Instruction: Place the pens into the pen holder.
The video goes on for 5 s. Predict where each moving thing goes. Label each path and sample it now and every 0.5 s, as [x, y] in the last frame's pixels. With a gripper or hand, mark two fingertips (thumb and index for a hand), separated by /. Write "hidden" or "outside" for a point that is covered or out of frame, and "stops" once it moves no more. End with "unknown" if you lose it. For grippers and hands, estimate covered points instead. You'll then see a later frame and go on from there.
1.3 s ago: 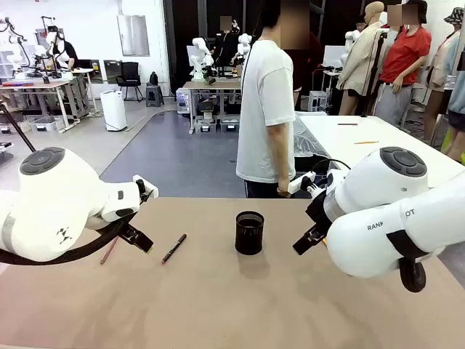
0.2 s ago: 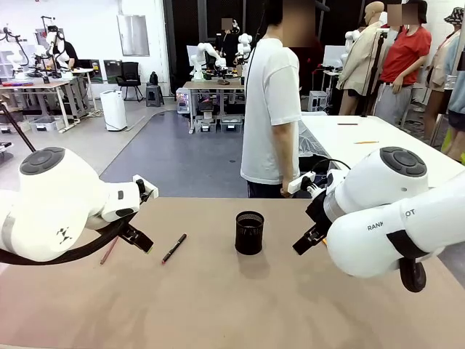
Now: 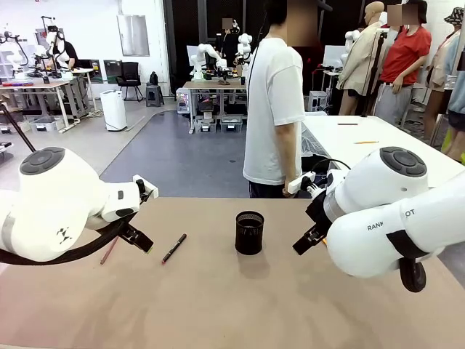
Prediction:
hand on the left: [295, 194]/[291, 196] [299, 193]/[295, 196] [303, 193]/[299, 196] [306, 192]/[302, 195] [308, 192]/[303, 195] [307, 193]/[302, 195] [305, 193]/[300, 196] stops
robot's left gripper: [148, 251]/[125, 235] [148, 251]/[125, 235] [148, 251]/[125, 235] [156, 253]/[135, 238] [142, 225]/[130, 209] [111, 201]/[105, 185] [99, 173]/[94, 158] [92, 161]/[87, 148] [75, 159]/[71, 147] stops
robot's right gripper: [320, 234]/[297, 251] [320, 234]/[297, 251] [320, 234]/[297, 251] [302, 242]/[279, 258] [305, 214]/[286, 228] [325, 178]/[312, 189] [339, 164]/[331, 175] [349, 153]/[342, 162] [361, 147]/[354, 155] stops

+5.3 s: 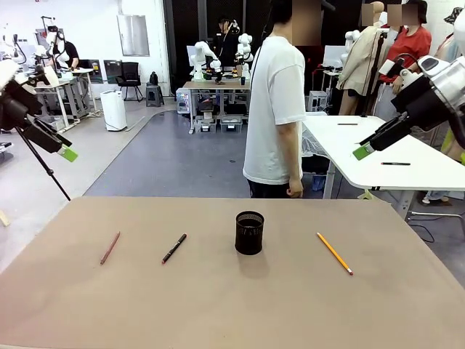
orange pencil: [366, 142] [366, 142] [366, 142] [366, 142] [366, 142] [366, 142] [366, 142] [366, 142] [360, 138] [334, 122] [323, 126]
dark red pen: [347, 124] [347, 125] [347, 125] [346, 125] [341, 125] [337, 125] [335, 127] [337, 131] [335, 132] [329, 130] [321, 127]
hand on the left: [302, 193]/[296, 196] [294, 193]/[289, 196] [287, 193]/[281, 196] [284, 192]/[278, 195] [298, 180]/[294, 184] [318, 151]/[315, 156] [335, 130]/[332, 135] [338, 133]/[335, 138] [337, 132]/[336, 138] [336, 127]/[336, 132] [331, 126]/[332, 132]
hand on the right: outside outside outside [338, 126]/[342, 125] [330, 125]/[333, 125] [324, 126]/[327, 127] [327, 128]/[331, 131] [352, 135]/[357, 136] [357, 133]/[363, 133] [332, 122]/[336, 124] [320, 124]/[323, 127]
robot's left gripper: [73, 158]/[69, 146] [82, 163]/[74, 152] [131, 180]/[109, 173] [152, 190]/[128, 181] [140, 197]/[111, 187] [181, 228]/[152, 221] [197, 235]/[170, 227] [198, 236]/[171, 228] [197, 242]/[172, 235] [195, 238]/[170, 232] [195, 242]/[172, 235]

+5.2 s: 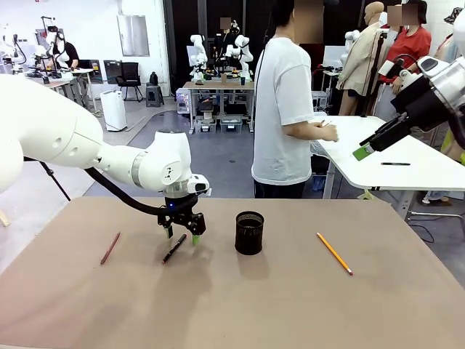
black pen with red ends: [174, 249] [174, 249] [174, 248] [174, 247] [187, 225] [184, 202] [180, 182] [180, 178] [177, 173] [164, 163] [137, 153]
orange pencil: [321, 127] hidden hidden [307, 120] [301, 126] [299, 134] [285, 142] [270, 150] [249, 161] [226, 181] [238, 220]
dark red pen: [320, 126] hidden hidden [307, 119] [301, 125] [301, 133] [287, 141] [277, 151] [280, 159] [296, 163] [295, 167]
black pen: [395, 164] [395, 164] [351, 142] [307, 121] [301, 124] [301, 131] [287, 139] [277, 150] [280, 159] [296, 163] [295, 167]
hand on the left: [336, 132]/[337, 138] [388, 163]/[393, 164] [349, 148]/[351, 151] [310, 132]/[309, 139] [302, 177]/[298, 181] [301, 171]/[297, 176] [290, 149]/[290, 154] [271, 150]/[271, 154] [244, 157]/[245, 158] [218, 169]/[221, 166] [230, 209]/[233, 204]
hand on the right: [320, 124]/[323, 127] outside outside [312, 119]/[314, 122] [307, 124]/[307, 129] [305, 131]/[306, 136] [291, 137]/[294, 143] [277, 147]/[277, 153] [278, 156]/[276, 162] [295, 160]/[293, 168] [294, 163]/[292, 169]
robot's left gripper: [195, 244]/[172, 237] [191, 245]/[174, 240] [186, 244]/[180, 242] [184, 241]/[180, 240] [197, 217]/[194, 217] [195, 194]/[194, 194] [184, 171]/[184, 170] [184, 165]/[183, 164] [184, 166]/[184, 165] [165, 150]/[165, 148] [141, 141]/[141, 139]

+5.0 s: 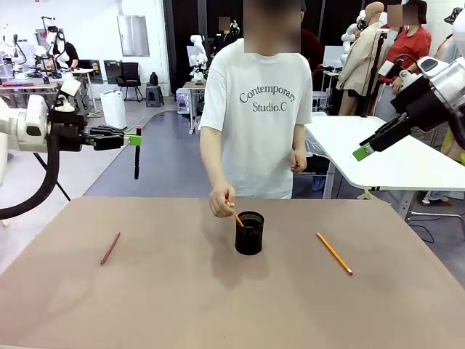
orange pencil: [238, 220] [244, 227] [247, 229] stops
dark red pen: [295, 167] [283, 166] [267, 165] [270, 166] [279, 169] [275, 170] [257, 172] [250, 199] [243, 225] hidden hidden
black pen: [295, 167] [283, 165] [261, 164] hidden hidden hidden hidden hidden hidden hidden hidden
hand on the left: [230, 209]/[233, 204] [227, 186]/[223, 195] [249, 168]/[249, 173] [244, 177]/[249, 177] [231, 192]/[240, 189] [234, 189]/[242, 187] [253, 169]/[255, 173] [242, 190]/[247, 189] [232, 211]/[238, 205] [227, 199]/[226, 200] [227, 197]/[223, 202]
hand on the right: [294, 163]/[292, 169] [281, 163]/[278, 170] [264, 163]/[262, 170] [268, 165]/[266, 172] [277, 168]/[275, 175] [277, 167]/[274, 175] [267, 166]/[264, 172] [282, 180]/[282, 186] [297, 194]/[300, 199] [301, 195]/[304, 200] [302, 196]/[305, 201]

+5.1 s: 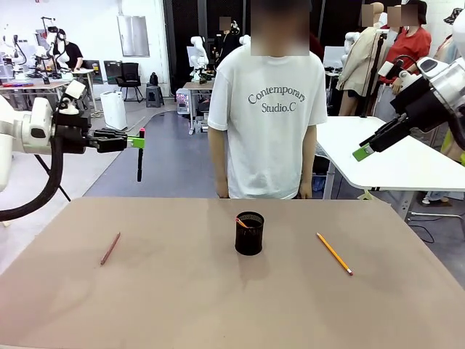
black pen with red ends: [140, 155] [140, 155] [151, 155] [194, 162] [236, 169] [246, 169] [249, 175] [256, 189] [256, 204] [251, 220] [247, 233]
hand on the left: [227, 198]/[223, 202] [212, 191]/[211, 195] outside outside outside outside outside outside outside outside outside
robot's left gripper: [144, 143]/[144, 141] [144, 143]/[144, 141] [147, 143]/[147, 141] [204, 155]/[204, 153] [244, 161]/[244, 159] [249, 160]/[250, 158] [250, 163]/[250, 161] [258, 183]/[259, 181] [262, 187]/[262, 185] [261, 191]/[262, 184] [256, 196]/[259, 180]

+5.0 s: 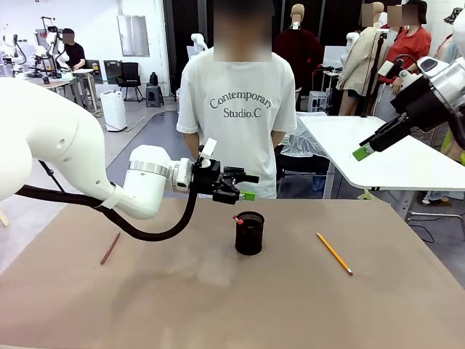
robot's left gripper: [256, 196]/[259, 180] [254, 196]/[258, 178] [255, 198]/[258, 180] [255, 198]/[258, 180] [247, 198]/[252, 181] [211, 189]/[216, 173] [173, 193]/[167, 180] [169, 204]/[158, 192] [161, 203]/[148, 190] [133, 215]/[109, 204] [127, 229]/[100, 225]

